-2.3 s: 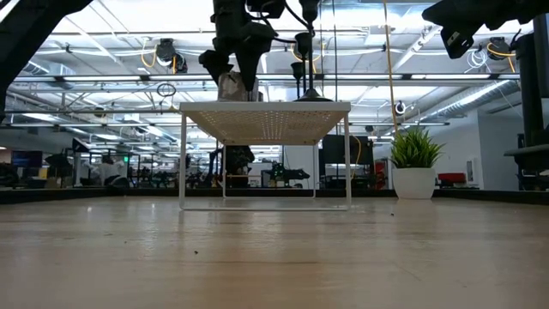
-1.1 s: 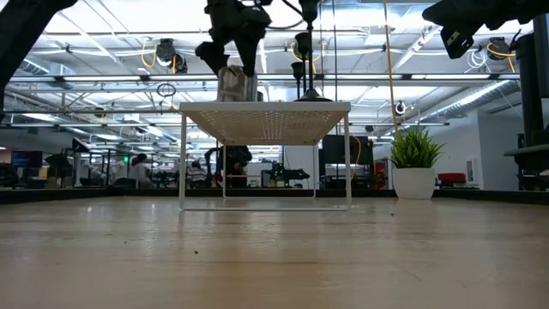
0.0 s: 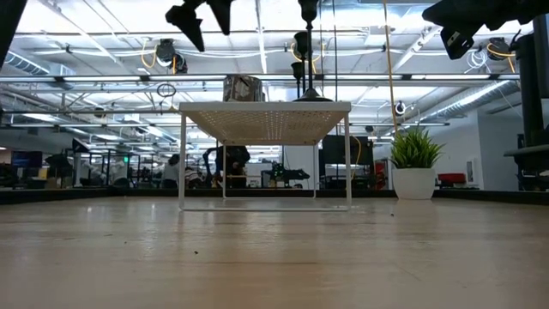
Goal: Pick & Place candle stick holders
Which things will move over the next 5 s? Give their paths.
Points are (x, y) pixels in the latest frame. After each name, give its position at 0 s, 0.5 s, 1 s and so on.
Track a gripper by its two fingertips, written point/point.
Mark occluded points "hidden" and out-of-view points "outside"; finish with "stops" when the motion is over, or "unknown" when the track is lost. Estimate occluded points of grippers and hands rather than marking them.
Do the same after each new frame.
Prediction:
robot's left gripper: (202, 54)/(226, 39) (177, 3)/outside outside outside (169, 5)/outside (141, 28)/outside (136, 32)/outside stops
robot's right gripper: (424, 20)/(424, 20) (423, 20)/(423, 20) outside outside outside outside outside outside outside outside outside

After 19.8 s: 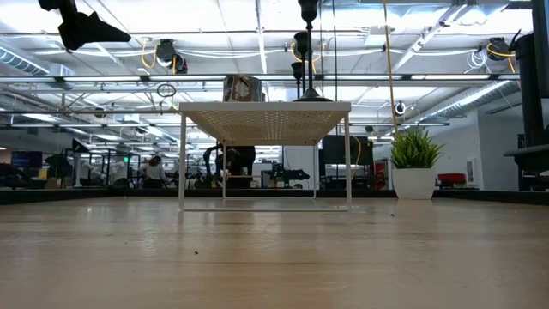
metal can with dangling paper label: hidden hidden hidden hidden hidden hidden (446, 30) (306, 3) (300, 2) (301, 3) (299, 7)
robot's left gripper: (133, 39)/outside (133, 39)/outside (133, 39)/outside (133, 39)/outside (134, 36)/outside (135, 33)/outside (139, 26)/outside outside outside (236, 8)/outside (268, 9)/outside
robot's right gripper: outside outside outside outside outside outside outside/(424, 42) outside/(319, 3) outside outside outside/(313, 17)

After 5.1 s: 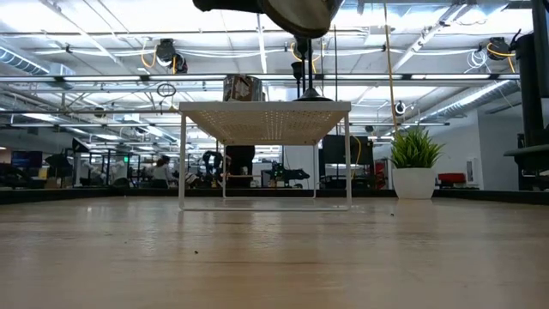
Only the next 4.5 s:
metal can with dangling paper label: (298, 8) (276, 15) (256, 10) (255, 9) (256, 10) (261, 12) (262, 12) (259, 15) (255, 22) (247, 20)
robot's left gripper: (268, 9)/outside (277, 22)/outside (274, 38)/outside (275, 31)/outside (277, 36)/outside (280, 37)/outside (291, 44)/outside (291, 41)/outside (275, 60)/(283, 14) (260, 64)/(274, 21)
robot's right gripper: outside/(310, 17) outside/(280, 30) outside/(268, 24) outside/(266, 20) outside/(266, 22) outside/(267, 23) outside/(271, 26) outside/(271, 27) outside/(276, 30) outside

